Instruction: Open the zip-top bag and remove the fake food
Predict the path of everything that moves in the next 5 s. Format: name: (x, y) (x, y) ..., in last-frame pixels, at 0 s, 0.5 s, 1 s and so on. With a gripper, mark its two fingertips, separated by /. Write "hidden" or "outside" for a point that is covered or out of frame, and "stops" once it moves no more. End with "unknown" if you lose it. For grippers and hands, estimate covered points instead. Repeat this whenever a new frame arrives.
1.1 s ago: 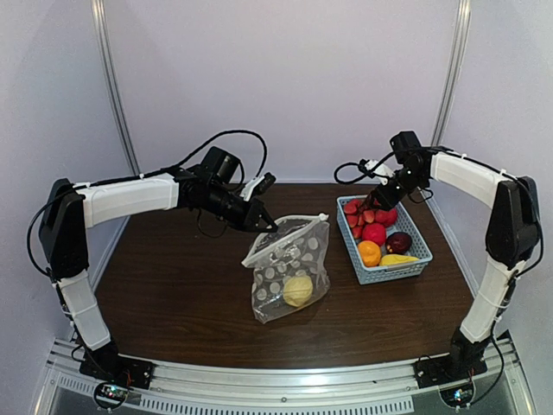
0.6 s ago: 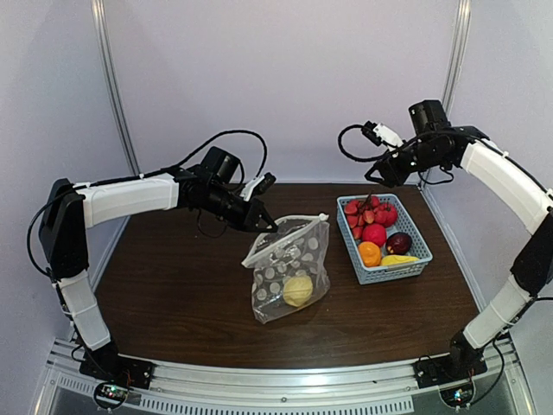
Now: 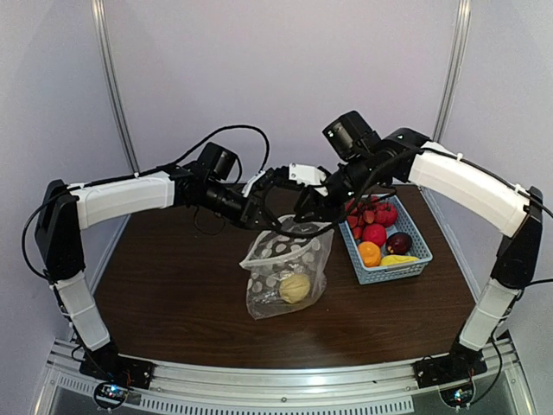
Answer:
clear polka-dot zip-top bag: (287, 266) (280, 263) (279, 264) (277, 263) (277, 261) (278, 259) (293, 268) (292, 268) (287, 263) stops
pale yellow round fake food: (295, 288) (284, 272) (281, 268) (279, 264) (277, 262) (277, 260) (276, 243) (276, 227) (266, 200) (339, 183) (399, 210)
robot's right gripper: (296, 221)/(296, 212) (298, 269)/(296, 264) (291, 278)/(287, 266) (286, 277)/(280, 258) (283, 279)/(275, 250) (283, 272)/(278, 248) (284, 258)/(281, 232) (279, 243)/(282, 217) (266, 223)/(272, 198) (318, 187)/(327, 166) (406, 222)/(416, 205)

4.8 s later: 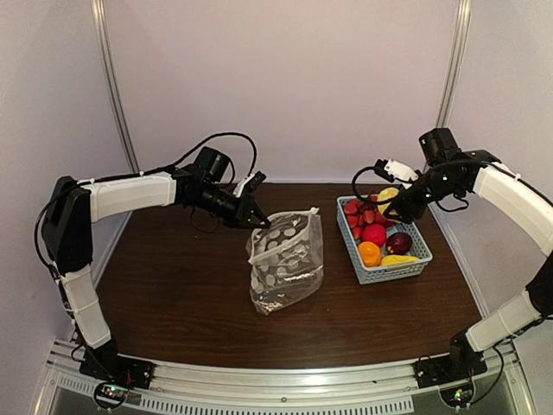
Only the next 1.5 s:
pale yellow round fake food: (391, 202) (410, 222) (396, 237) (391, 247)
robot's right gripper: (385, 215)/(396, 197) (407, 233)/(416, 216) (391, 248)/(399, 231) (384, 235)/(398, 215)

